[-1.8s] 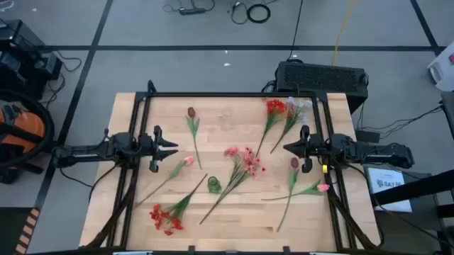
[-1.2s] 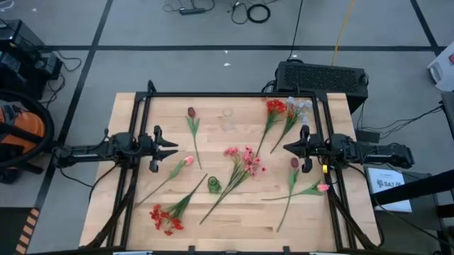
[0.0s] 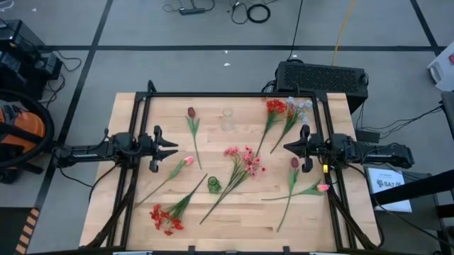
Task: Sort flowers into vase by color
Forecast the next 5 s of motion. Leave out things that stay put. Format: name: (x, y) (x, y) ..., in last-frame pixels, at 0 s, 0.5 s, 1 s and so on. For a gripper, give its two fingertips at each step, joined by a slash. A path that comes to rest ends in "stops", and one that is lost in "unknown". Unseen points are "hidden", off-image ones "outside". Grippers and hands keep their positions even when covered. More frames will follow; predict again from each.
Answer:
dark red tulip: (290, 189) (290, 189) (290, 189) (290, 189) (290, 189) (290, 189) (280, 174) (270, 151) (244, 151) (222, 160) (212, 163)
robot's right gripper: (283, 146)/(283, 146) (285, 136)/(285, 136) (284, 136)/(284, 136) (295, 165)/(296, 165) (291, 175)/(298, 177) (291, 179)/(299, 181) (283, 167)/(283, 167) (266, 140)/(266, 140) (238, 149)/(238, 149) (214, 160)/(214, 160) (211, 156)/(211, 156)

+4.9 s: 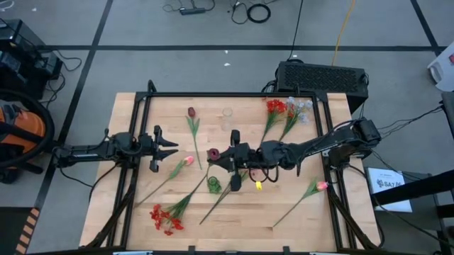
dark red tulip: (212, 163) (211, 165) (210, 168) (209, 170) (210, 171) (215, 169) (221, 162) (204, 159) (201, 159) stops
robot's right gripper: (209, 158)/(209, 158) (212, 154)/(212, 154) (210, 158)/(210, 158) (205, 167)/(205, 166) (205, 169)/(205, 166) (209, 169)/(210, 161) (226, 159)/(228, 150) (258, 155)/(262, 150) (277, 172)/(280, 169) (276, 189)/(279, 187) (283, 186)/(286, 184)

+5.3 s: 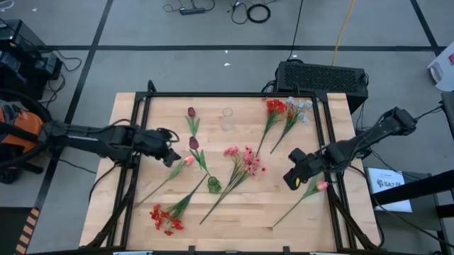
pink tulip: (170, 176) (170, 176) (170, 176) (170, 176) (170, 176) (171, 161) (172, 146) (189, 107) (207, 86) (219, 83) (226, 92)
robot's left gripper: (179, 156)/(181, 158) (173, 165)/(176, 168) (173, 166)/(176, 170) (174, 167)/(177, 171) (174, 171)/(175, 173) (170, 169)/(170, 169) (171, 145)/(172, 145) (192, 91)/(192, 91) (212, 71)/(212, 72) (218, 75)/(218, 76) (228, 88)/(228, 88)
robot's right gripper: (287, 176)/(290, 174) (292, 161)/(294, 159) (291, 159)/(293, 157) (291, 159)/(293, 157) (290, 159)/(292, 157) (291, 159)/(292, 157) (289, 159)/(291, 156) (286, 157)/(288, 155) (286, 153)/(288, 152) stops

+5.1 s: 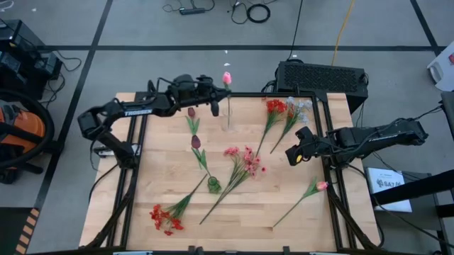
pink tulip: (228, 95) (228, 97) (227, 98) (228, 98) (236, 97) stops
robot's left gripper: (230, 91)/(230, 92) (230, 95)/(230, 95) (230, 94)/(230, 94) (228, 93)/(230, 97) (212, 90)/(214, 95) (192, 103)/(195, 108) (187, 123)/(189, 128) stops
robot's right gripper: (286, 152)/(288, 151) (286, 152)/(288, 151) (286, 152)/(288, 151) (286, 152)/(288, 151) (285, 152)/(288, 151) (279, 140)/(282, 139) (273, 115)/(276, 114) (275, 112)/(282, 112) (270, 118)/(281, 118) (268, 117)/(279, 119) (264, 123)/(274, 125)

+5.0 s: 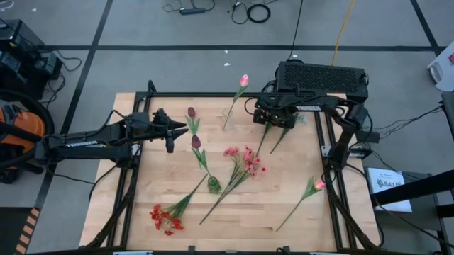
red flower bunch: (270, 119) (271, 115) (281, 98) (262, 122) (244, 147) (223, 163) (211, 164) (203, 169) (204, 162) (206, 161) (208, 161)
robot's left gripper: (186, 124)/(188, 129) (186, 124)/(188, 129) (187, 125)/(188, 130) (188, 140)/(189, 146) (188, 146)/(188, 152) stops
robot's right gripper: (264, 123)/(274, 125) (268, 121)/(269, 121) (278, 106)/(279, 106) (277, 124)/(277, 124) (248, 156)/(248, 156) (219, 169)/(219, 169) (210, 169)/(210, 169) (205, 173)/(205, 173) (204, 172)/(205, 169) (214, 171)/(216, 163) (239, 164)/(242, 155)

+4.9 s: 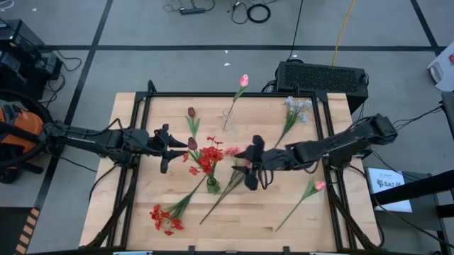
pale blue flower bunch: (292, 119) (292, 119) (292, 119) (292, 119) (292, 119) (292, 119) (292, 119) (292, 119) (292, 119) (290, 111) (288, 91)
robot's right gripper: (233, 166)/(235, 156) (261, 153)/(266, 149) (263, 154)/(267, 151) (267, 147)/(272, 145) (279, 126)/(285, 126) (291, 128)/(297, 129) (286, 125)/(291, 127) (288, 121)/(295, 123) (284, 123)/(294, 127) (286, 125)/(287, 125) (283, 102)/(283, 102)

